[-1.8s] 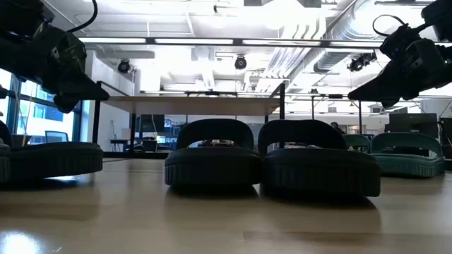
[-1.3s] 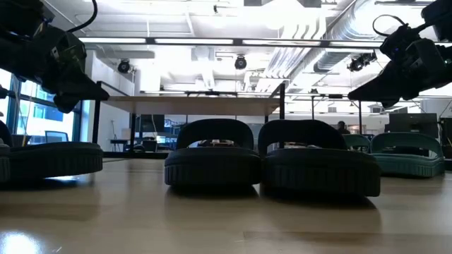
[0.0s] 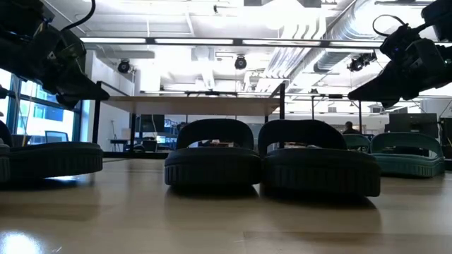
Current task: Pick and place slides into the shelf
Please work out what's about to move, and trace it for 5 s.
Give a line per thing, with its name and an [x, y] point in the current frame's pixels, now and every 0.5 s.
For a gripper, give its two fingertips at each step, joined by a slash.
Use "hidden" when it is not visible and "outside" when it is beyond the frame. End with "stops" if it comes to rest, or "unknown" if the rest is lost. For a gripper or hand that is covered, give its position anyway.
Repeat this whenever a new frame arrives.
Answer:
robot's left gripper: [108, 97]/[108, 97] [117, 72]/[117, 72] [118, 16]/[118, 16] outside outside outside [129, 11]/[129, 11] outside [126, 16]/[126, 16] stops
robot's right gripper: [348, 96]/[348, 96] [347, 94]/[347, 94] [341, 42]/[341, 42] [348, 14]/[348, 14] outside outside [343, 3]/[343, 6] [328, 45]/[329, 45] [344, 119]/[346, 115] [341, 133]/[344, 128] [337, 134]/[340, 129]

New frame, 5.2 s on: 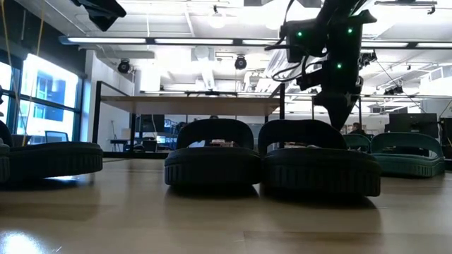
green slide sandal: [349, 150] [349, 150] [351, 150] [342, 124] [321, 79] [298, 25] hidden [208, 29] [203, 57] [204, 77] [208, 81]
green slide sandal: [406, 156] [406, 156] [406, 156] [412, 156] [417, 157] stops
robot's right gripper: [335, 134]/[339, 129] [336, 139]/[340, 131] [353, 147]/[354, 138] [361, 134]/[361, 134] [319, 77]/[319, 77] [308, 34]/[308, 34] outside outside [206, 56]/[206, 56] [213, 73]/[213, 73] [217, 79]/[217, 79]

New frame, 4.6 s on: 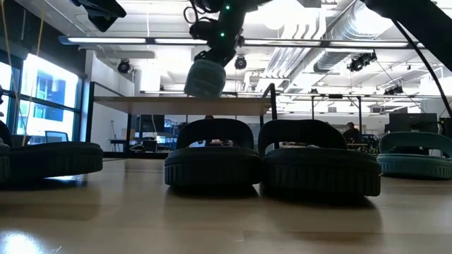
green slide sandal: [205, 79] [208, 81] [209, 83] [210, 85] [210, 86] [204, 87] [196, 88] stops
robot's right gripper: [213, 75]/[213, 75] [218, 79]/[218, 79] [217, 85]/[217, 85] [215, 86]/[216, 85] [213, 87]/[216, 84] [204, 76]/[209, 74] [209, 73]/[214, 71] [256, 22]/[260, 27] outside [400, 92]/[405, 90] [421, 125]/[426, 119]

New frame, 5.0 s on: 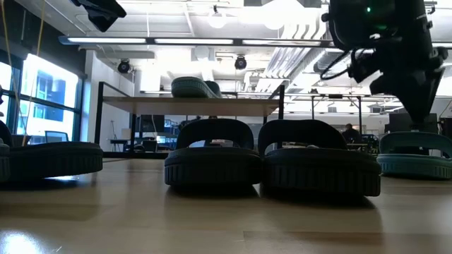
green slide sandal: [417, 157] [416, 156] [415, 156] [415, 156] [367, 93] [319, 30] [289, 17] [259, 5] [242, 24] [243, 45] [254, 51]
robot's right gripper: [421, 125]/[426, 119] [423, 136]/[428, 129] [436, 152]/[440, 144] [435, 148]/[437, 146] [402, 109]/[402, 109] [330, 42]/[330, 42] outside outside [235, 25]/[235, 25] [250, 42]/[250, 42] [258, 46]/[258, 46]

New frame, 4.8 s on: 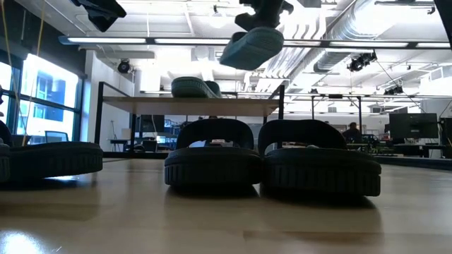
green slide sandal: [251, 49] [258, 54] [263, 58] [246, 84] [241, 85] [240, 87] [242, 86] [240, 85] [240, 87] [236, 89] [236, 89]
robot's right gripper: [257, 45]/[257, 45] [264, 51]/[264, 51] [270, 53]/[270, 53] [257, 80]/[257, 80] [254, 83]/[254, 83] [253, 90]/[253, 90] [254, 80]/[254, 80] [252, 87]/[252, 87] [253, 86]/[253, 86] [247, 89]/[248, 88] [245, 90]/[250, 87]

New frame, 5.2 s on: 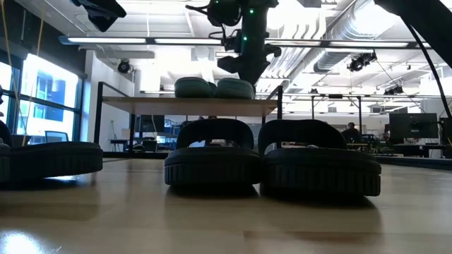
robot's right gripper: [245, 90]/[251, 87] [246, 77]/[252, 75] [243, 7]/[248, 17] outside outside [280, 58]/[279, 55] [277, 77]/[278, 73] [299, 115]/[300, 109] [302, 125]/[305, 117] [291, 138]/[295, 130] [298, 140]/[299, 137]

